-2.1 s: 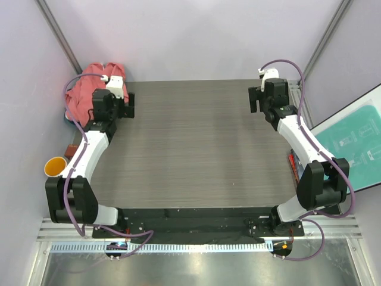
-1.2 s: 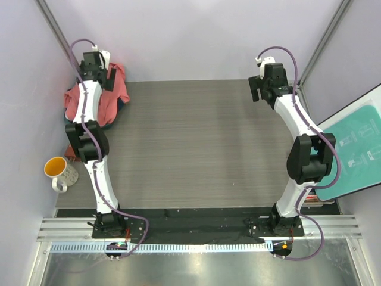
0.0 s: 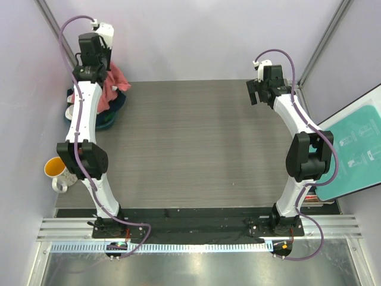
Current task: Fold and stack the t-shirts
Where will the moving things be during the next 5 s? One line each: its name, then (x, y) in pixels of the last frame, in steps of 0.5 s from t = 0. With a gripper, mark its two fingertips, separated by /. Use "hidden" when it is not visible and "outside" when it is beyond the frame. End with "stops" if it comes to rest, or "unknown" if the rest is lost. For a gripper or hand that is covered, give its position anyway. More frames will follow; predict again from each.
coral red t-shirt: (102, 87) (158, 97) (215, 122) (228, 128) (228, 128) (228, 128) (227, 128) (224, 122) (219, 114) (214, 105) (204, 111)
robot's left gripper: (102, 59)/(102, 59) (173, 64)/(178, 67) (156, 86)/(173, 99) (160, 101)/(174, 115) (170, 108)/(181, 124) (187, 121)/(193, 137) (193, 127)/(199, 142) (192, 140)/(197, 153) (191, 136)/(191, 137) (165, 91)/(166, 91) (165, 108)/(165, 108)
robot's right gripper: (256, 99)/(276, 93) (256, 99)/(276, 93) (251, 103)/(269, 93) (229, 138)/(239, 124) (241, 150)/(249, 135) (240, 153)/(246, 138) (242, 146)/(242, 146) (243, 140)/(243, 139) (244, 130)/(244, 129) (251, 101)/(251, 100) (250, 109)/(250, 108)

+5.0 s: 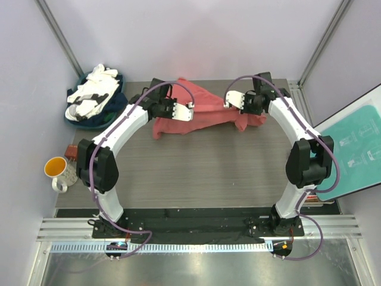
coral red t-shirt: (204, 111) (197, 123) (194, 126) (192, 125) (190, 125) (190, 125) (190, 125) (190, 125) (193, 116) (199, 101) (202, 85)
robot's left gripper: (164, 108)/(164, 108) (157, 113)/(157, 113) (154, 113)/(154, 125) (153, 111)/(153, 130) (162, 141)/(158, 159) (162, 148)/(160, 165) (163, 153)/(163, 153) (162, 147)/(162, 147) (160, 125)/(160, 125) (154, 79)/(154, 80) (148, 49)/(148, 49)
robot's right gripper: (250, 109)/(250, 109) (249, 119)/(249, 118) (243, 122)/(248, 105) (239, 132)/(241, 113) (229, 135)/(232, 119) (224, 130)/(229, 115) (225, 137)/(228, 121) (227, 139)/(228, 133) (229, 118)/(229, 118) (238, 74)/(238, 74) (260, 32)/(260, 32)

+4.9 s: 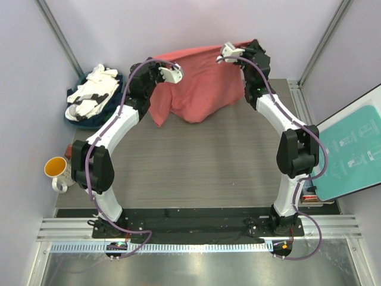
coral red t-shirt: (201, 82) (204, 90) (204, 95) (207, 75) (237, 44) (250, 105) (251, 108) (250, 105) stops
robot's left gripper: (150, 58)/(150, 58) (143, 63)/(144, 64) (141, 61)/(141, 62) (153, 36)/(153, 37) (130, 18)/(130, 19) (137, 113)/(137, 114) (154, 118)/(154, 118) (154, 105)/(155, 107) (201, 99)/(205, 113) (230, 123)/(230, 139) (242, 127)/(239, 142)
robot's right gripper: (256, 40)/(256, 40) (271, 57)/(271, 57) (281, 29)/(281, 29) (272, 8)/(272, 8) (305, 7)/(305, 7) (266, 123)/(266, 123) (268, 116)/(268, 116) (248, 50)/(248, 50) (280, 50)/(280, 50) (288, 72)/(288, 72) (292, 74)/(292, 74)

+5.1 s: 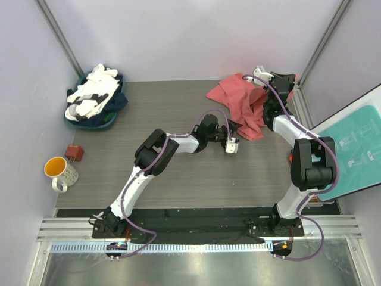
coral red t-shirt: (249, 104) (249, 103) (250, 103) (237, 108) (210, 120) (201, 131) (196, 137) stops
robot's left gripper: (243, 127)/(239, 141) (242, 122)/(239, 131) (236, 125)/(236, 125) (206, 95)/(206, 95) (165, 104)/(165, 104) (150, 134)/(150, 134) (150, 141)/(150, 141) (148, 142)/(148, 143) (148, 138)/(148, 139) (148, 138)/(148, 139) (149, 134)/(149, 134)
robot's right gripper: (293, 74)/(293, 74) (296, 77)/(296, 77) (296, 79)/(296, 79) (289, 88)/(289, 88) (265, 114)/(265, 114) (251, 125)/(251, 125) (235, 133)/(236, 118) (239, 143)/(240, 125) (235, 166)/(240, 152) (229, 164)/(235, 153) (232, 162)/(235, 155)

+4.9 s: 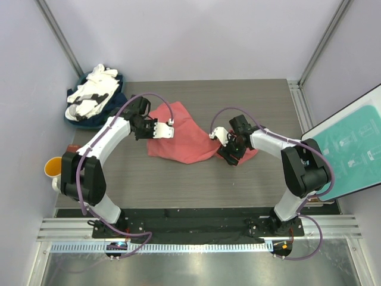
robot's right gripper: (230, 163)/(235, 153) (236, 157)/(236, 157) (236, 146)/(238, 134) (249, 175)/(249, 160) (245, 166)/(245, 153) (237, 155)/(237, 154) (238, 146)/(238, 146) (239, 149)/(239, 149) (239, 145)/(239, 145) (241, 134)/(241, 134) (249, 115)/(249, 115)

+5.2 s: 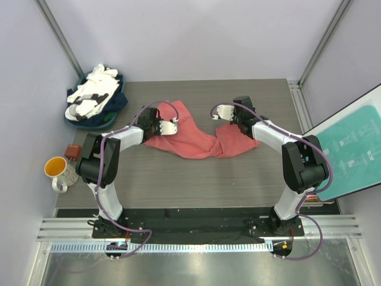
coral red t-shirt: (198, 134) (195, 125) (192, 123) (190, 123) stops
robot's left gripper: (148, 124)/(148, 127) (137, 96)/(143, 113) (128, 89)/(137, 105) (144, 118)/(145, 130) (141, 126)/(140, 133) (143, 148)/(142, 155) (143, 138)/(143, 139) (145, 127)/(145, 127) (153, 146)/(153, 147) (147, 148)/(146, 151) (145, 130)/(145, 138)

